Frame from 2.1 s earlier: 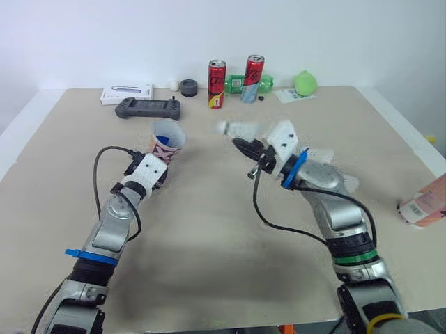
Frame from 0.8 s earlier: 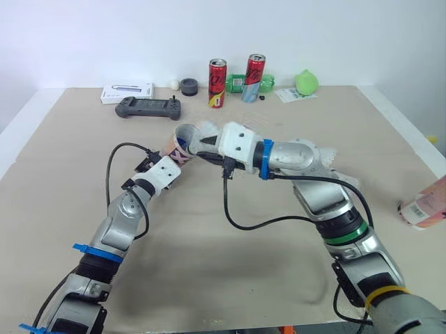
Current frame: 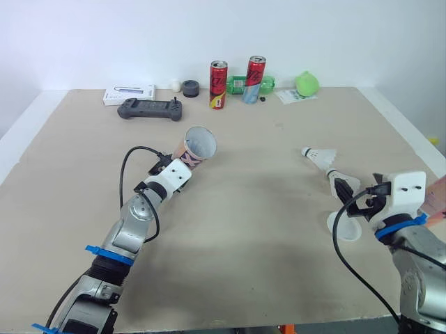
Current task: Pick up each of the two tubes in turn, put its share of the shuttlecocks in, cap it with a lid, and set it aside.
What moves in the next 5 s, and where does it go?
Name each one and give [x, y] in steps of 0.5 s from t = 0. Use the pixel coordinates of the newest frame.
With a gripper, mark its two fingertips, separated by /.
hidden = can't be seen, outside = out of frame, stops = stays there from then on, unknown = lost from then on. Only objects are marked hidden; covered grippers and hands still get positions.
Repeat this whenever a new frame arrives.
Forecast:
white shuttlecock: [342, 182] [342, 182] [339, 182] [320, 164] [301, 146] [261, 133] [212, 144] [204, 146] stops
white shuttlecock: [319, 157] [319, 157] [319, 157] hidden hidden hidden hidden [307, 161] hidden hidden [246, 135]
right gripper: [335, 179]/[374, 173] [314, 189]/[351, 184] [311, 182]/[344, 178] [297, 167]/[320, 163] [283, 152]/[296, 148] [249, 144]/[254, 140] [203, 162]/[216, 134] [264, 169]/[295, 155] [290, 161]/[309, 156] [283, 143]/[290, 140] [237, 145]/[241, 141]

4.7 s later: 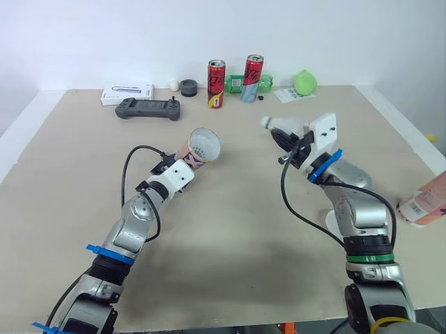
pink shuttlecock tube: [195, 152] [195, 152] [195, 151] [196, 150] [196, 150] [202, 151] [212, 158] [228, 192] [229, 191] [229, 187] [231, 184]
white shuttlecock: [283, 127] [222, 141] [203, 145] hidden hidden hidden [212, 145] [228, 177] [230, 176] [230, 173] [231, 171]
round white plastic lid: [344, 225] [344, 225] [344, 225] hidden hidden hidden [344, 225] [344, 225] [338, 219] [302, 191] [245, 155]
left gripper: [176, 154]/[197, 170] [176, 154]/[197, 170] [176, 154]/[197, 170] [177, 154]/[199, 169] [178, 154]/[199, 170] [187, 158]/[209, 173] [199, 168]/[222, 183] [217, 203]/[238, 222] [218, 201]/[239, 219] [217, 196]/[238, 213] [217, 193]/[238, 209]
right gripper: [270, 131]/[275, 128] [215, 154]/[219, 150] [207, 142]/[212, 115] [199, 145]/[201, 137] [196, 149]/[198, 145] [239, 160]/[242, 148] [292, 179]/[297, 158] [338, 217]/[348, 192] [329, 213]/[336, 199] [296, 178]/[298, 173] [236, 141]/[237, 135]

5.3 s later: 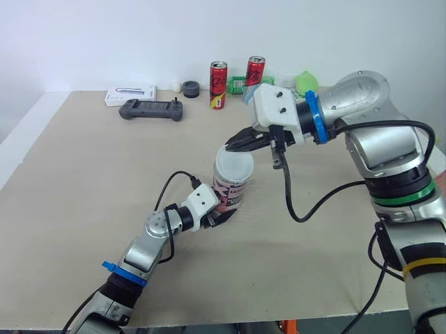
left gripper: [217, 193]/[238, 209] [217, 193]/[238, 209] [217, 193]/[238, 209] [217, 193]/[238, 209] [217, 193]/[238, 209] [217, 193]/[238, 209] [217, 193]/[238, 209] [216, 193]/[237, 211] [214, 192]/[237, 214] [208, 192]/[229, 216] [192, 195]/[206, 220]
right gripper: [225, 149]/[226, 143] [225, 152]/[225, 146] [224, 155]/[224, 149] [223, 157]/[223, 152] [222, 157]/[222, 152] [226, 168]/[216, 130] [220, 145]/[217, 133] [226, 150]/[224, 135] [232, 155]/[231, 137] [242, 167]/[243, 147] [253, 205]/[261, 180]

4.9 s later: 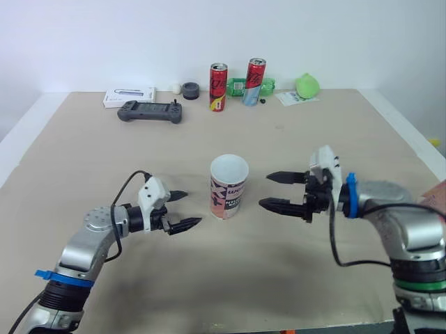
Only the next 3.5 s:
pink shuttlecock tube: [228, 187] [229, 186] [226, 187] [246, 176] [266, 165] [385, 159] [387, 168] [387, 168]
round white plastic lid: [229, 168] [232, 166] [228, 168] [251, 158] [273, 148] [402, 136] [408, 148] [408, 148]
left gripper: [188, 193]/[202, 219] [210, 200]/[222, 228] [208, 198]/[220, 223] [208, 192]/[220, 217] [208, 186]/[221, 210] [229, 173]/[245, 199] stops
right gripper: [259, 202]/[266, 177] [229, 215]/[242, 193] [220, 217]/[233, 195] [232, 204]/[246, 186] [244, 191]/[259, 176] [351, 177]/[376, 175] [351, 183]/[377, 180] [344, 196]/[378, 191]

